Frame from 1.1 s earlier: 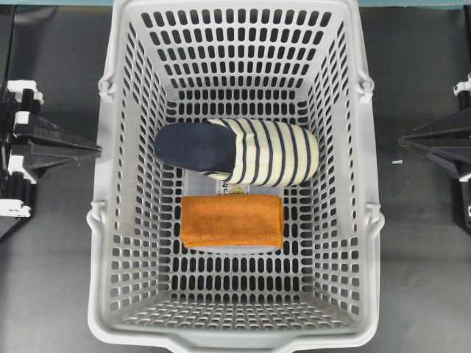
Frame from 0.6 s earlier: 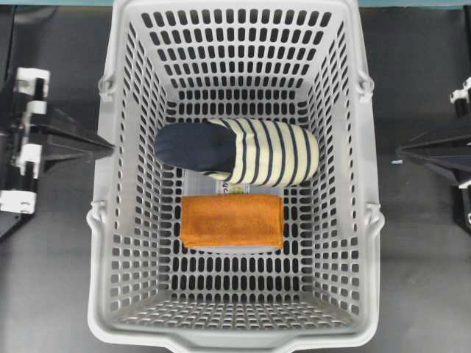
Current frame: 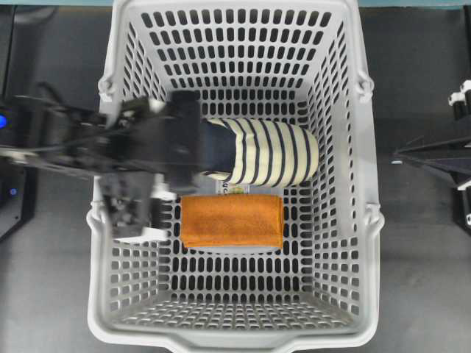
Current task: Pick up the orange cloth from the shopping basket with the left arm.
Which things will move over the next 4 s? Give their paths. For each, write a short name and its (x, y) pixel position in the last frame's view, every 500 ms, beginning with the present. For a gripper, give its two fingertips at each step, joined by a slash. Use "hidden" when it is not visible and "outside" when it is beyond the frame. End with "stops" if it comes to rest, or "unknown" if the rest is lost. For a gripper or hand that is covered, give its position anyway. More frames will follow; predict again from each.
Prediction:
orange cloth: (232, 221) (232, 221) (232, 221) (232, 221) (232, 221) (232, 215) (230, 203) (221, 189) (224, 185)
robot's left gripper: (204, 183)/(203, 189) (237, 174)/(236, 224) (252, 187)/(251, 244) (249, 195)/(247, 248) (245, 199)/(243, 245) (250, 211)/(249, 224) (248, 189)/(247, 205) (240, 178)/(240, 195) (244, 176)/(244, 192)
robot's right gripper: (414, 155)/(413, 144) (418, 154)/(417, 143) (419, 155)/(417, 144) (419, 154)/(418, 143) (419, 155)/(418, 144) (423, 153)/(422, 142) (430, 153)/(428, 142) stops

